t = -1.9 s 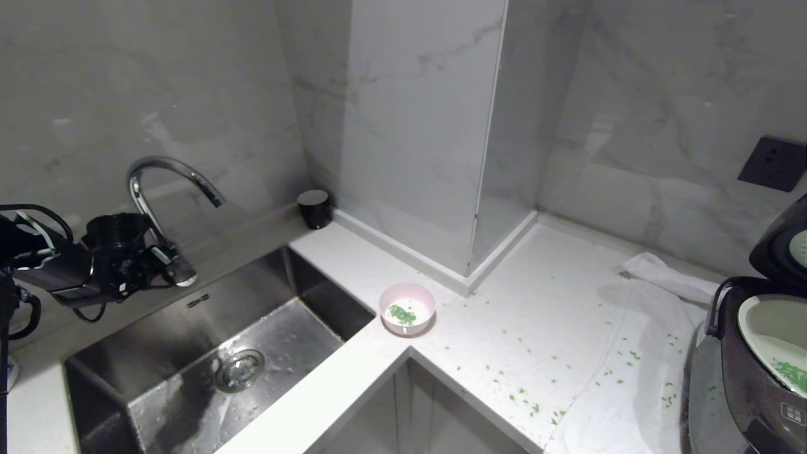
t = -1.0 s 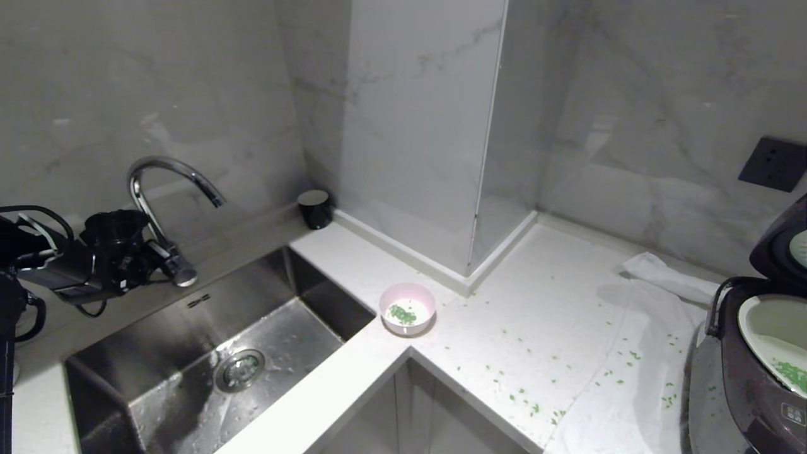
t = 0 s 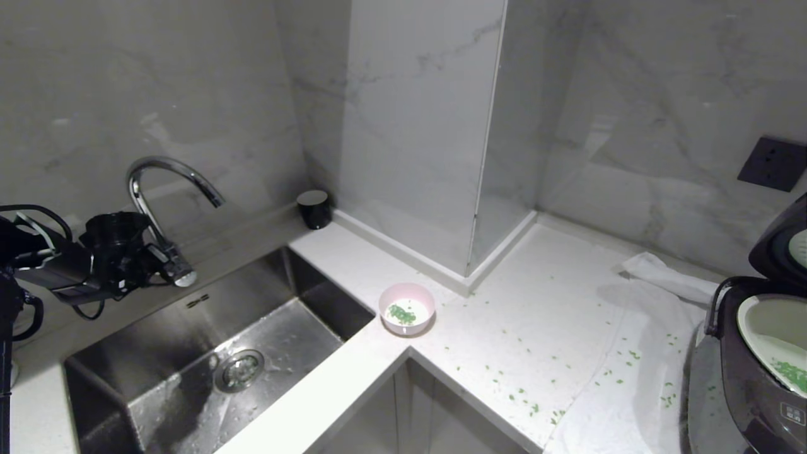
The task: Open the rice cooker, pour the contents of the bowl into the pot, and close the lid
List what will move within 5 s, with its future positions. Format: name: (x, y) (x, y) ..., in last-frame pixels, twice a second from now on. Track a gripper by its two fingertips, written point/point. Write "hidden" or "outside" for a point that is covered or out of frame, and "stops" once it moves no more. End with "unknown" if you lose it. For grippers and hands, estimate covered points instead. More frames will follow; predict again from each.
robot's left gripper: (143, 273)/(147, 269) (142, 271)/(146, 268) (144, 273)/(148, 269) (143, 272)/(147, 269) (142, 271)/(146, 268) (142, 272)/(146, 268) (130, 278)/(159, 257) (125, 281)/(165, 250) (136, 293)/(187, 257) (134, 324)/(197, 293) (175, 284)/(239, 277)

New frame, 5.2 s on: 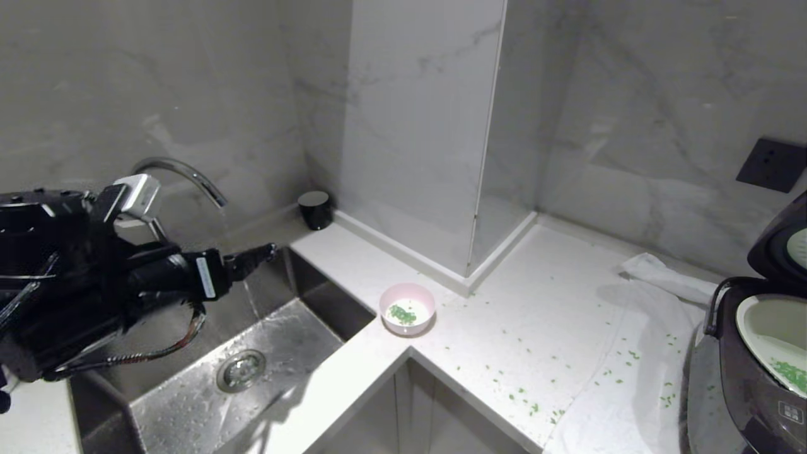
pink bowl: (407, 309) (407, 309) (407, 309) (407, 309) (407, 309) (407, 309) (409, 314) (410, 322) (406, 322) (392, 323) (407, 321)
robot's left gripper: (213, 252)/(274, 248) (304, 230)/(361, 223) (335, 258)/(390, 248) (366, 300)/(418, 290) (368, 319)/(417, 308) (368, 326)/(417, 316) (381, 326)/(405, 322) (391, 324)/(393, 324) (386, 320)/(388, 320) (371, 317)/(373, 317) (389, 318)/(392, 318)

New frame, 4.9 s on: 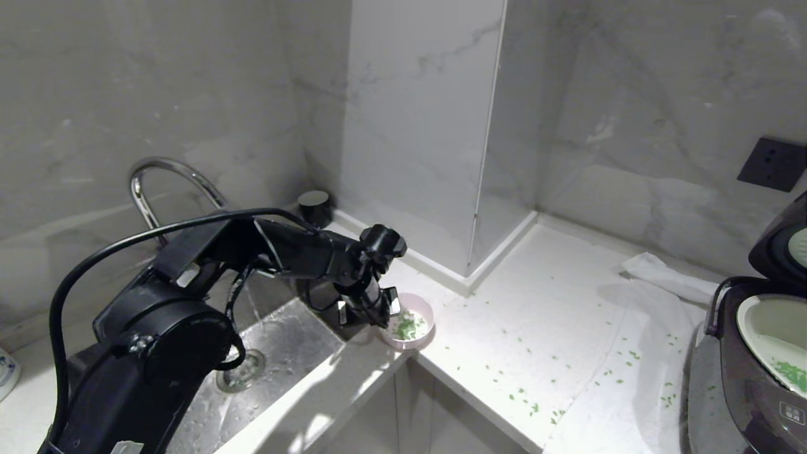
pink bowl: (406, 322) (411, 320) (412, 321) (415, 322) (417, 325) (415, 324) (405, 315) (377, 306) (337, 299) (296, 293) (269, 285)
robot's left gripper: (388, 320)/(390, 320) (387, 315)/(399, 311) (381, 325)/(416, 316) (385, 336)/(418, 329) (400, 330)/(403, 330) (396, 328)/(399, 327) (388, 315)/(391, 314) (363, 312)/(366, 311) (321, 307)/(325, 305) (273, 304)/(276, 302) (251, 295)/(254, 293)

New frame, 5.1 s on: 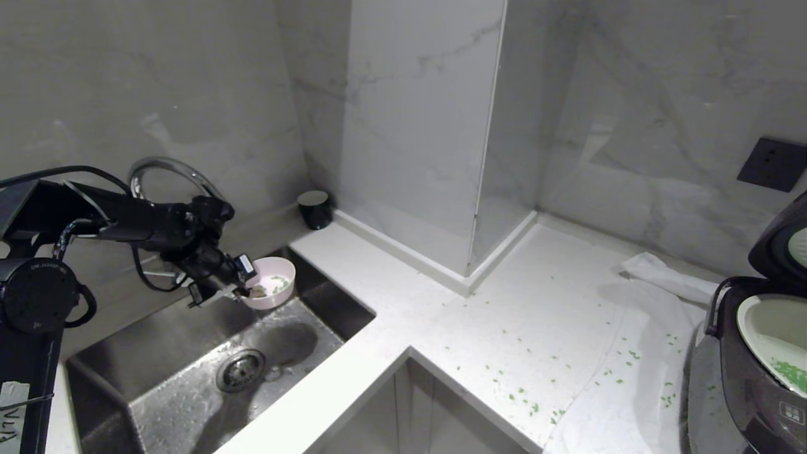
pink bowl: (267, 284) (251, 281) (244, 275) stops
robot's left gripper: (250, 294)/(253, 292) (230, 295)/(232, 292) (221, 292)/(223, 290) (222, 282)/(224, 280) stops

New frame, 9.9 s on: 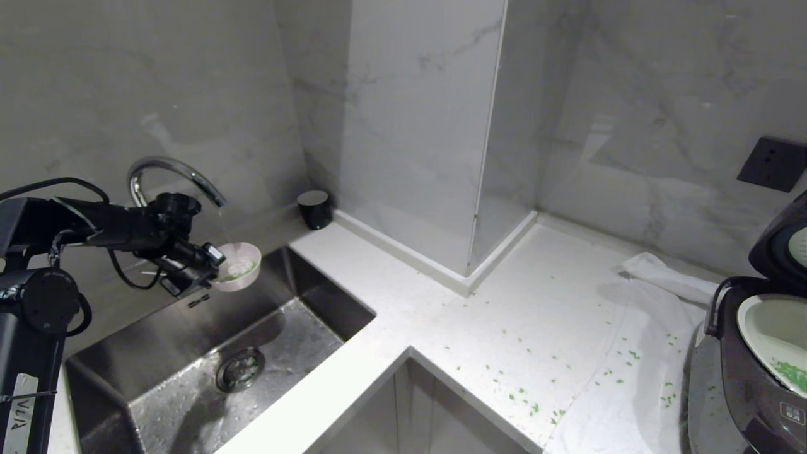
pink bowl: (235, 267) (233, 267) (234, 268) (236, 269) (241, 268) (258, 267) (295, 267) (337, 276) (376, 294) (402, 313) (410, 320)
robot's left gripper: (218, 280)/(221, 278) (218, 280)/(220, 278) (218, 281)/(221, 279) (218, 281)/(221, 279) (222, 282)/(225, 279) (245, 279)/(247, 277) (277, 279)/(280, 277) (318, 286)/(321, 284) (367, 300)/(370, 298) (389, 320)/(392, 319) (386, 329)/(406, 317)

